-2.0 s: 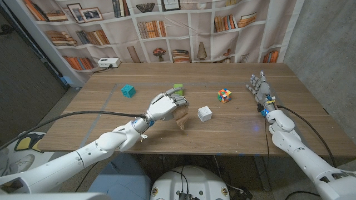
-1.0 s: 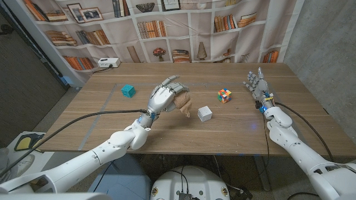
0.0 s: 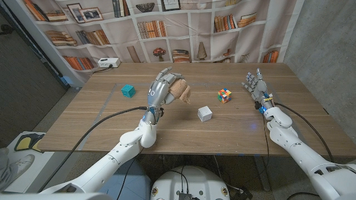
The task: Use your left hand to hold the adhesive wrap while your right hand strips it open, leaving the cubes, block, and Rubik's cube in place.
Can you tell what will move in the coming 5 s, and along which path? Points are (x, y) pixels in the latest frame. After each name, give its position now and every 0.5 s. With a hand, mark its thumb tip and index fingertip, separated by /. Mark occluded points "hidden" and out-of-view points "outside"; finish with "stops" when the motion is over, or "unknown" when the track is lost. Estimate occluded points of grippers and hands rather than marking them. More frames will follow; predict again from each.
tan adhesive wrap roll: (179, 89) (174, 84) (169, 80) (163, 75) (160, 73) (159, 72) (157, 71) (155, 70) (154, 70) (152, 69) (150, 69)
left robot hand: (175, 92)/(182, 78) (171, 88)/(176, 73) (166, 83)/(170, 68) (160, 79)/(163, 63) (157, 76)/(159, 61) (156, 76)/(159, 60) (155, 75)/(157, 60) (153, 74)/(156, 60) (152, 74)/(155, 60) (151, 73)/(153, 59) (149, 73)/(151, 59)

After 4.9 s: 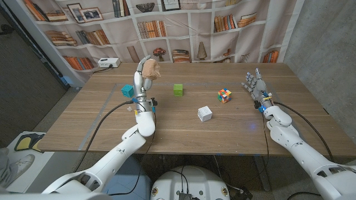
right robot hand: (241, 83)/(246, 76) (241, 83)/(246, 76) (240, 81)/(244, 73) (238, 78)/(241, 71) (234, 77)/(236, 69) (233, 77)/(234, 70) (229, 77)/(230, 69) (225, 75)/(226, 68) (221, 73)/(221, 66) (217, 73)/(216, 66) (211, 79)/(209, 67)

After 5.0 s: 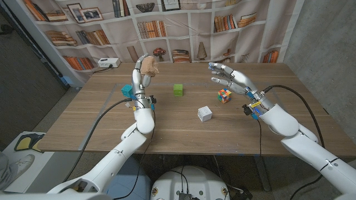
tan adhesive wrap roll: (149, 66) (150, 66) (151, 67) (152, 67) (153, 67) (155, 67) (158, 68) stops
left robot hand: (148, 70)/(150, 56) (149, 70)/(150, 56) (150, 71)/(152, 56) (151, 71)/(153, 57) (152, 71)/(155, 57) (154, 71)/(157, 57) (156, 72)/(160, 57) (158, 72)/(163, 58) stops
right robot hand: (211, 79)/(209, 67) (205, 80)/(204, 68) (201, 81)/(201, 67) (196, 80)/(197, 66) (191, 80)/(192, 64) (185, 81)/(186, 63) (180, 82)/(181, 62) (175, 83)/(176, 62) (174, 82)/(174, 62) (172, 82)/(173, 61) (171, 81)/(171, 60)

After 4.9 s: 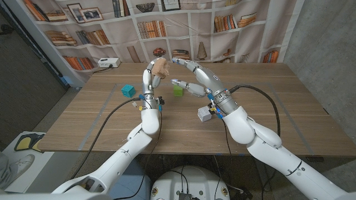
right robot hand: (171, 81)/(172, 61) (169, 80)/(169, 60) (167, 79)/(168, 59) (166, 79)/(167, 59) (165, 78)/(165, 59) (164, 80)/(164, 60) (164, 81)/(162, 61) (165, 82)/(160, 63) (165, 82)/(159, 64) (165, 82)/(159, 66) (166, 81)/(159, 67)

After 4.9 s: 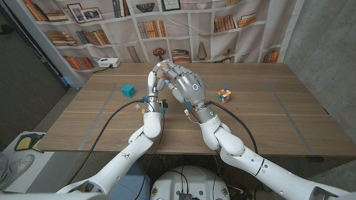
left robot hand: (163, 74)/(167, 61) (163, 74)/(167, 61) (163, 75)/(168, 61) (165, 75)/(169, 62) (165, 75)/(169, 62) (165, 76)/(169, 63) (165, 76)/(169, 63) (164, 77)/(168, 63) (162, 77)/(165, 63) (157, 77)/(159, 63) (153, 77)/(154, 63)
right robot hand: (166, 81)/(159, 67) (167, 80)/(160, 67) (169, 79)/(161, 68) (170, 79)/(162, 69) (171, 79)/(163, 71) (172, 80)/(165, 74) (173, 79)/(166, 73) (174, 78)/(167, 72) (176, 76)/(168, 70) (178, 76)/(170, 69) (181, 75)/(173, 68)

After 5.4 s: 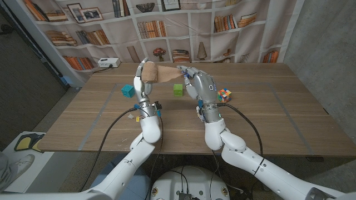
left robot hand: (149, 77)/(151, 62) (146, 76)/(147, 60) (143, 75)/(143, 60) (141, 76)/(140, 61) (137, 78)/(137, 62) (135, 78)/(133, 62) (131, 78)/(130, 62) (129, 79)/(128, 62) (125, 80)/(123, 63) (119, 81)/(116, 64) (117, 81)/(115, 64)
right robot hand: (185, 73)/(177, 67) (193, 72)/(186, 66) (201, 71)/(195, 65) (207, 70)/(202, 64) (212, 70)/(207, 64) (215, 70)/(211, 64) (218, 70)/(214, 64) (223, 70)/(220, 64) (229, 71)/(226, 65) (233, 71)/(230, 65) (238, 71)/(235, 65)

